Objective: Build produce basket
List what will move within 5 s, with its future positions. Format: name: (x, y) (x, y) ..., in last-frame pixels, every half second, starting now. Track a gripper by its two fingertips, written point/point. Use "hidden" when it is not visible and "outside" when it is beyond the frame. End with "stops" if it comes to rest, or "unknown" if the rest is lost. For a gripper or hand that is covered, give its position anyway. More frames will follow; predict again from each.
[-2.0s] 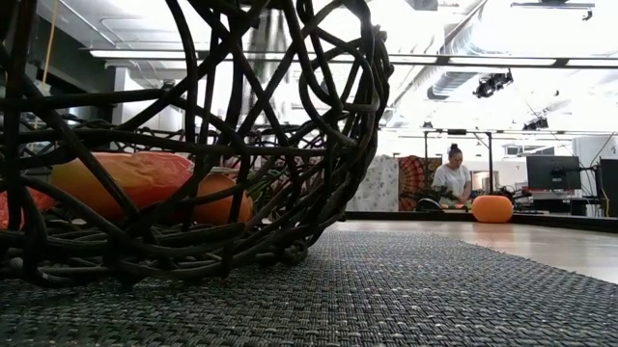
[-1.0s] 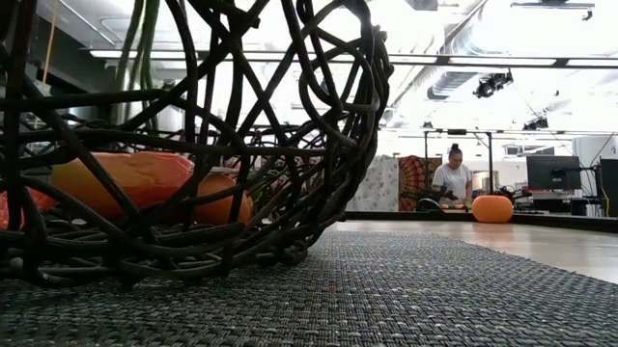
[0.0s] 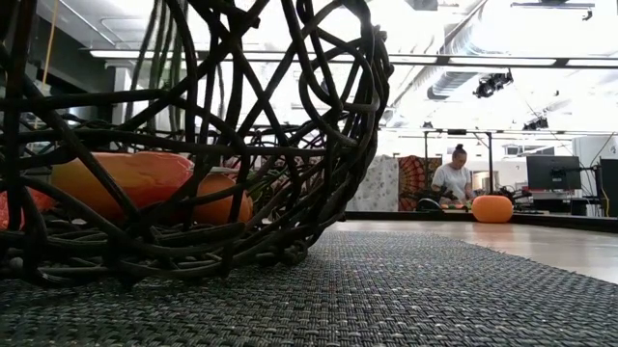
green onion bunch: (169, 48) (159, 34) (174, 34) hidden hidden hidden hidden (111, 53) (108, 53) (124, 65) (136, 88)
robot's left gripper: outside outside (162, 16)/(160, 16) outside outside outside outside outside outside (67, 10)/(67, 8) (86, 60)/(85, 59)
robot's right gripper: outside outside outside outside outside outside outside outside outside (256, 38)/(260, 41) (272, 69)/(276, 71)

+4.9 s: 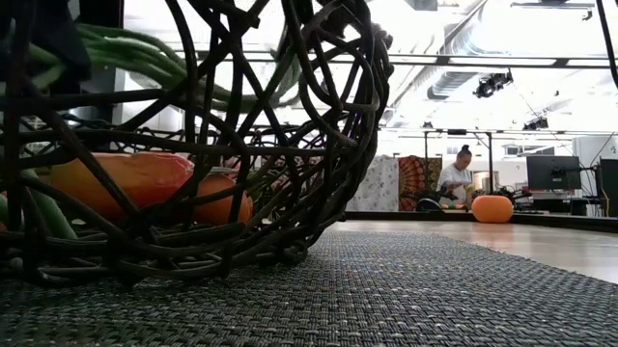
green onion bunch: (135, 82) (140, 111) (136, 121) (135, 108) (131, 90) (119, 79) (105, 69) (87, 77) (109, 102) (275, 48) (249, 67)
red-yellow mango: (123, 184) (122, 183) (111, 184) (109, 184) (109, 184) (109, 184) (109, 184) (109, 184) (110, 184) (117, 185) (117, 185)
round orange fruit: (221, 201) (221, 200) (209, 200) stops
robot's left gripper: (81, 48)/(81, 46) (98, 100)/(98, 99) (102, 116)/(104, 96) (118, 88)/(115, 53) (139, 59)/(132, 29) outside outside outside outside outside outside
robot's right gripper: (279, 60)/(283, 62) (256, 74)/(259, 76) (256, 73)/(259, 76) (254, 73)/(258, 76) (254, 72)/(257, 75) (257, 76)/(260, 78) (270, 12)/(273, 15) outside outside outside outside

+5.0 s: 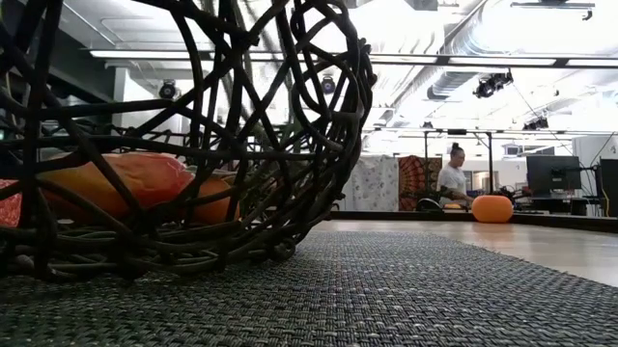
green onion bunch: (249, 67) (246, 67) (251, 67) (256, 67) (256, 67) (243, 53) (214, 53) (198, 53) (198, 63) stops
robot's left gripper: outside outside outside outside outside outside outside (233, 3)/(233, 3) (224, 22)/(224, 22) (238, 53)/(238, 53) (248, 82)/(248, 82)

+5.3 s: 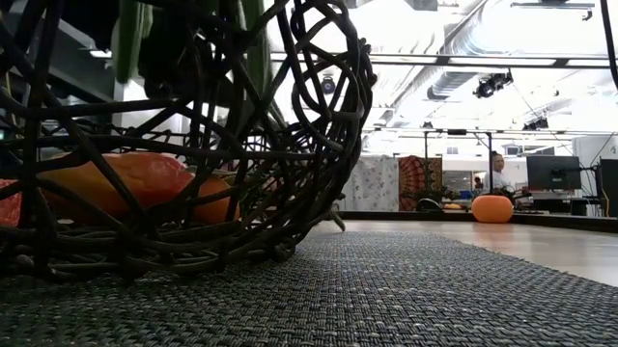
green onion bunch: (198, 63) (135, 67) (126, 72) (126, 77) (120, 98) (115, 118) (109, 133) (101, 120) (101, 120) (103, 127) (105, 134)
shiny red produce: (10, 202) (10, 202) (10, 202) (10, 202) (10, 203) (10, 204) (10, 205) (11, 202) (25, 205) (30, 209) (35, 213)
robot's left gripper: (245, 91)/(245, 91) (227, 101)/(227, 101) (220, 100)/(220, 100) (220, 83)/(220, 83) (230, 67)/(230, 67) outside outside outside outside outside outside
robot's right gripper: outside outside outside outside outside outside outside outside/(38, 16) outside outside outside/(256, 10)

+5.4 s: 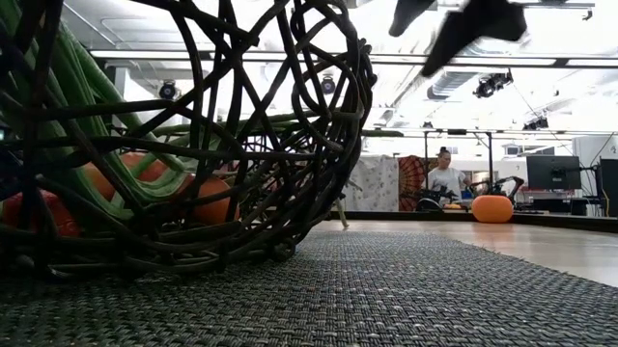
green onion bunch: (106, 140) (106, 140) (106, 140) (106, 140) (106, 140) (106, 140) (104, 139) (100, 136) (95, 132) (91, 130) (88, 131)
robot's right gripper: (387, 40)/(415, 74) (338, 67)/(352, 113) (328, 123)/(346, 160) (310, 152)/(323, 186) (287, 155)/(299, 188) (291, 164)/(296, 178) (281, 118)/(284, 128) (228, 66)/(229, 68) (144, 37)/(144, 37) (53, 47)/(54, 47) (39, 53)/(54, 58)

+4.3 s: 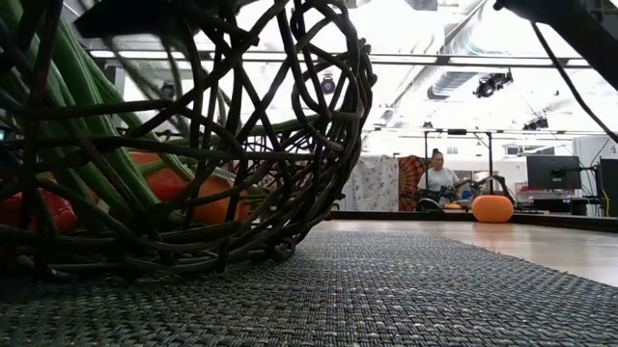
robot's right gripper: (84, 25)/(84, 26) (32, 37)/(37, 40) (87, 75)/(97, 74) (142, 79)/(145, 76) outside/(151, 24) outside (279, 17)/(279, 47) (334, 59)/(349, 96) (337, 94)/(354, 131) (332, 109)/(344, 137) (335, 112)/(338, 121)

